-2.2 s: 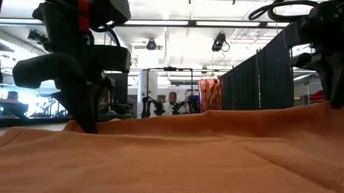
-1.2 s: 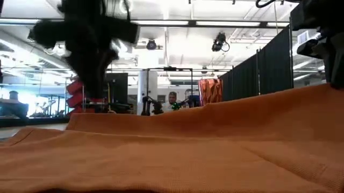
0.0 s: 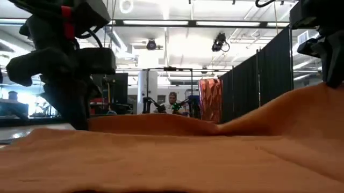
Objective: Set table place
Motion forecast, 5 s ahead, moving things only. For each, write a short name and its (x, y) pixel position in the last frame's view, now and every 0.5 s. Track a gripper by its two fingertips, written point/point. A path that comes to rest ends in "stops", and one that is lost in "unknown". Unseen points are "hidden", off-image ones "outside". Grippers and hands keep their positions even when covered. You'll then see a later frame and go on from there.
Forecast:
orange cloth napkin: (185, 153) (195, 125) (204, 98) (202, 88) (199, 78) (192, 86) (180, 121) (177, 130) (176, 133) (175, 136) (175, 136)
left gripper: (82, 132)/(88, 129) (91, 92)/(95, 89) (99, 51)/(103, 49) (99, 39)/(103, 37) (98, 27)/(102, 25) (80, 34)/(84, 31) (35, 68)/(41, 64) (22, 82)/(28, 79) (17, 91)/(23, 88) (12, 100)/(17, 98) (5, 110)/(8, 108)
right gripper: (334, 88)/(328, 85) (325, 73)/(320, 69) (316, 57)/(311, 54) (309, 46)/(304, 43) (301, 35)/(297, 32) (309, 47)/(306, 44) (338, 95)/(338, 92) (343, 110)/(343, 108) (343, 118)/(341, 115) (343, 125)/(340, 123) (343, 125)/(342, 122)

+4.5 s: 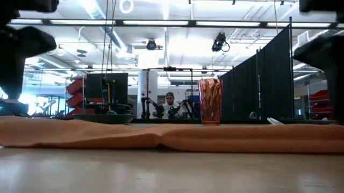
orange cloth napkin: (175, 136) (175, 136) (176, 137) (180, 138) (207, 135) (207, 136) (207, 135) (206, 126) (204, 117) (217, 109) (222, 114)
left gripper: (12, 100)/(17, 98) (5, 110)/(8, 108) (0, 119)/(0, 117) (0, 124)/(0, 122) (0, 118)/(0, 115) (2, 129)/(7, 126) (9, 134)/(16, 131) (33, 113)/(40, 111) (57, 93)/(63, 90) (97, 90)/(101, 88) (117, 99)/(121, 98)
right gripper: (343, 125)/(340, 123) (343, 125)/(342, 122) (343, 124)/(343, 122) (343, 124)/(343, 122) outside outside outside outside outside outside (343, 94)/(343, 91)

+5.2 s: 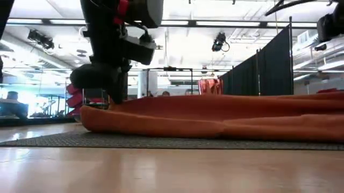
orange cloth napkin: (221, 119) (221, 123) (219, 128) (215, 130) (215, 130) (208, 132) (205, 130) (204, 130) (204, 131) (191, 131) (184, 132)
dark gray woven placemat: (193, 139) (193, 139) (193, 139) (191, 140) (180, 144) (173, 146) (166, 147) (164, 147) (164, 147) (159, 148) (155, 151)
left gripper: (118, 105)/(122, 103) (120, 106)/(125, 104) (117, 107)/(124, 106) (104, 124)/(116, 123) (102, 114)/(110, 113) (80, 125)/(91, 124) (90, 105)/(99, 103) (158, 96)/(164, 91) (152, 120)/(158, 117) (118, 128)/(124, 126) (122, 119)/(127, 116)
right gripper: (343, 94)/(343, 91) (343, 97)/(343, 94) (343, 96)/(343, 93) (343, 133)/(341, 131) (343, 114)/(343, 112) (340, 128)/(325, 126) (315, 110)/(301, 111) (272, 98)/(266, 95) (271, 132)/(259, 131) (268, 133)/(255, 132) (280, 119)/(265, 117)

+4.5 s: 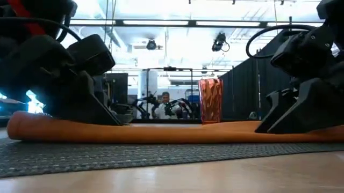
orange cloth napkin: (191, 131) (184, 132) (177, 132) (172, 132) (172, 132) (172, 133) (176, 133) (185, 131) (186, 125) (178, 120) (169, 115)
dark gray woven placemat: (159, 148) (155, 151) (151, 153) (148, 154) (148, 154) (148, 154) (149, 155) stops
left gripper: (118, 128)/(124, 126) (122, 119)/(127, 116) (125, 111)/(131, 107) (132, 102)/(137, 97) (147, 96)/(150, 89) (149, 95)/(152, 89) (150, 93)/(153, 87) (152, 89)/(156, 82) (149, 90)/(153, 83) (128, 103)/(134, 98) (106, 116)/(115, 112)
right gripper: (268, 133)/(255, 132) (280, 119)/(265, 117) (292, 105)/(274, 102) (313, 98)/(297, 94) (343, 113)/(343, 108) (339, 121)/(334, 118) (336, 128)/(328, 126) (336, 119)/(330, 117) (301, 87)/(297, 86) (259, 62)/(258, 66) (216, 37)/(218, 47)

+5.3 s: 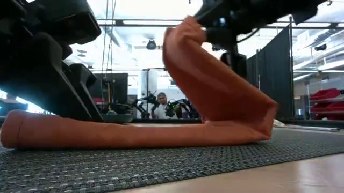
orange cloth napkin: (164, 113) (149, 116) (135, 120) (130, 121) (126, 123) (122, 128) (123, 130) (125, 132) (129, 130) (132, 129) (136, 130)
left gripper: (94, 124)/(104, 121) (83, 106)/(91, 102) (72, 87)/(78, 83) (70, 83)/(76, 79) (69, 79)/(75, 75) (62, 82)/(69, 78) (50, 102)/(61, 99) (39, 123)/(53, 120) (68, 118)/(78, 115) (82, 106)/(89, 104) (88, 112)/(96, 109)
right gripper: (191, 23)/(195, 35) (157, 38)/(160, 48) (122, 54)/(126, 62) (113, 52)/(117, 61) (107, 43)/(113, 60) (110, 44)/(117, 69) (141, 85)/(141, 96) (171, 125)/(165, 123) (172, 124)/(167, 122) (175, 117)/(170, 115) (175, 129)/(170, 125)

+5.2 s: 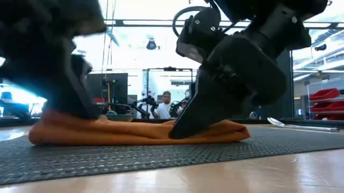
orange cloth napkin: (137, 131) (148, 130) (147, 130) (146, 131) (147, 129) (146, 128) (146, 128) (145, 128) (130, 130) (98, 132) (90, 132)
dark gray woven placemat: (153, 150) (155, 151) (155, 151) (155, 151) (172, 146) (185, 142) stops
left gripper: (90, 121)/(100, 117) (76, 101)/(82, 99) (94, 83)/(103, 77) (77, 134)/(92, 125) (68, 136)/(79, 130) (122, 99)/(133, 92) (203, 100)/(212, 93) (214, 139)/(220, 134) (153, 149)/(163, 139) (109, 89)/(119, 84) (93, 106)/(100, 104)
right gripper: (175, 139)/(169, 135) (188, 128)/(183, 124) (215, 93)/(210, 88) (249, 125)/(242, 119) (267, 137)/(257, 132) (275, 141)/(264, 137) stops

